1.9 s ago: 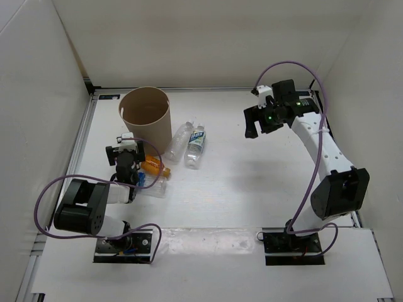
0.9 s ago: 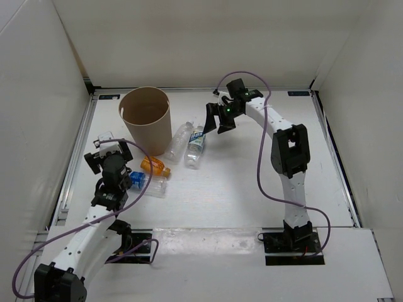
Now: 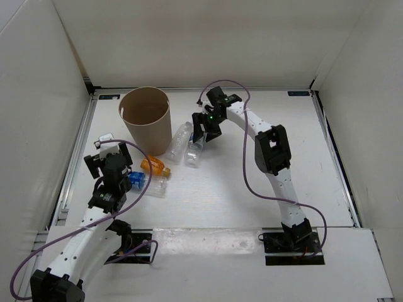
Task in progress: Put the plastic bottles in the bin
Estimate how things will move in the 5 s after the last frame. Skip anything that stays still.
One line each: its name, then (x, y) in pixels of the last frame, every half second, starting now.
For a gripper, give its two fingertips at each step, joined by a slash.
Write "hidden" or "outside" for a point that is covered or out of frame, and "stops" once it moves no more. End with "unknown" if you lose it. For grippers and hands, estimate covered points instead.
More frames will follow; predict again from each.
clear bottle with green-blue label: (196, 146) (196, 144) (196, 142) (198, 141) (205, 139) (213, 116) (192, 59) (150, 77) (141, 83) (144, 103) (145, 121)
clear unlabelled bottle: (179, 142) (179, 142) (179, 142) (179, 142) (181, 142) (185, 141) stops
robot's left gripper: (95, 160)/(117, 151) (92, 161)/(115, 152) (93, 162)/(115, 152) (92, 162)/(114, 153) (91, 163)/(114, 153) (88, 169)/(109, 155) (97, 165)/(118, 153) (105, 157)/(128, 151) (104, 162)/(127, 155) (105, 162)/(128, 155) (105, 181)/(121, 163)
robot's right gripper: (194, 142)/(206, 141) (197, 144)/(211, 143) (197, 138)/(212, 137) (192, 140)/(206, 136) (198, 153)/(211, 145) (217, 136)/(227, 131) (186, 66)/(195, 57) (140, 97)/(144, 85) (137, 94)/(142, 82) (138, 86)/(147, 70) (190, 65)/(202, 54)

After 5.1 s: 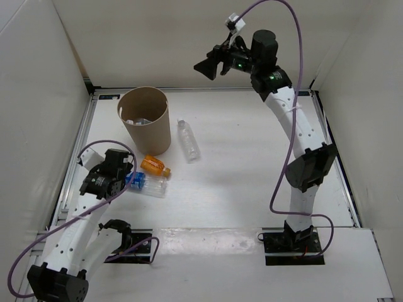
clear bottle with blue label: (144, 183) (144, 183) (141, 179) (123, 152) hidden (142, 108) stops
small orange bottle: (155, 167) (156, 166) (157, 165) (155, 167) (152, 171) (149, 179) (148, 183) (148, 185) (150, 181) (151, 174) (144, 161)
robot's left gripper: (108, 184)/(122, 166) (130, 188)/(140, 169) (137, 187)/(144, 173) (103, 147)/(113, 132) (102, 80)/(118, 69) (111, 78)/(133, 67) (117, 142)/(127, 120) (143, 182)/(149, 161) (142, 191)/(145, 170) (147, 178)/(150, 165) (119, 151)/(124, 134)
robot's right gripper: (193, 66)/(205, 55) (218, 75)/(229, 68) (241, 68)/(251, 65) (238, 74)/(248, 72) (239, 74)/(249, 73) (242, 84)/(252, 83) (238, 91)/(247, 89) (237, 95)/(247, 93) (241, 97)/(251, 95) (248, 101)/(258, 99) (244, 104)/(254, 102)

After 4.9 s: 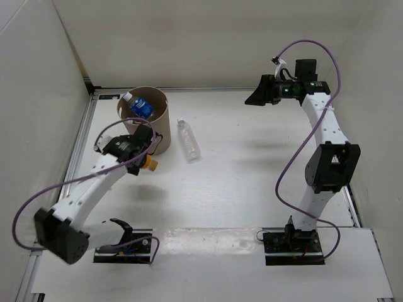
clear unlabelled bottle: (188, 140) (188, 140) (188, 140) (188, 140) (188, 140) (177, 142) stops
small orange bottle: (144, 161) hidden (142, 120) (145, 120) stops
robot's left gripper: (133, 166)/(139, 151) (106, 98)/(118, 84) (118, 94)/(138, 80) (99, 105)/(121, 90) (83, 156)/(106, 140) (84, 161)/(107, 146) (82, 164)/(105, 148) (83, 165)/(106, 150) (86, 168)/(109, 154) (86, 170)/(109, 157) (88, 170)/(112, 157)
robot's right gripper: (245, 102)/(255, 100) (240, 104)/(249, 102) (244, 105)/(254, 103) (223, 127)/(233, 118) (194, 144)/(202, 133) (182, 152)/(192, 144) (186, 148)/(197, 144) (198, 124)/(210, 130) (167, 132)/(181, 142) (168, 135)/(181, 145) (170, 140)/(182, 149)

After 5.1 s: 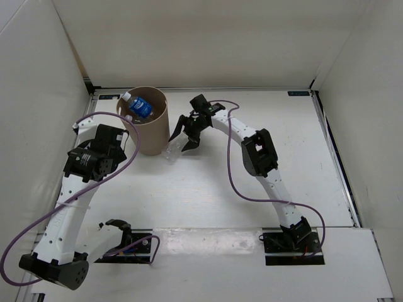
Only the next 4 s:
clear unlabelled bottle: (178, 145) (177, 146) (182, 138) (195, 78) (165, 76) (140, 89) (154, 106) stops
robot's left gripper: (89, 170)/(113, 157) (95, 169)/(119, 158) (97, 170)/(120, 157) (100, 173)/(120, 157) (100, 171)/(121, 157) (100, 165)/(124, 155) (98, 164)/(121, 153) (96, 168)/(115, 153) (103, 167)/(123, 155)
robot's right gripper: (170, 142)/(181, 151) (168, 148)/(177, 156) (177, 141)/(185, 148) (185, 93)/(193, 98) (160, 94)/(167, 86) (141, 109)/(150, 94) (159, 92)/(171, 78) (212, 93)/(229, 88) (243, 115)/(261, 112)

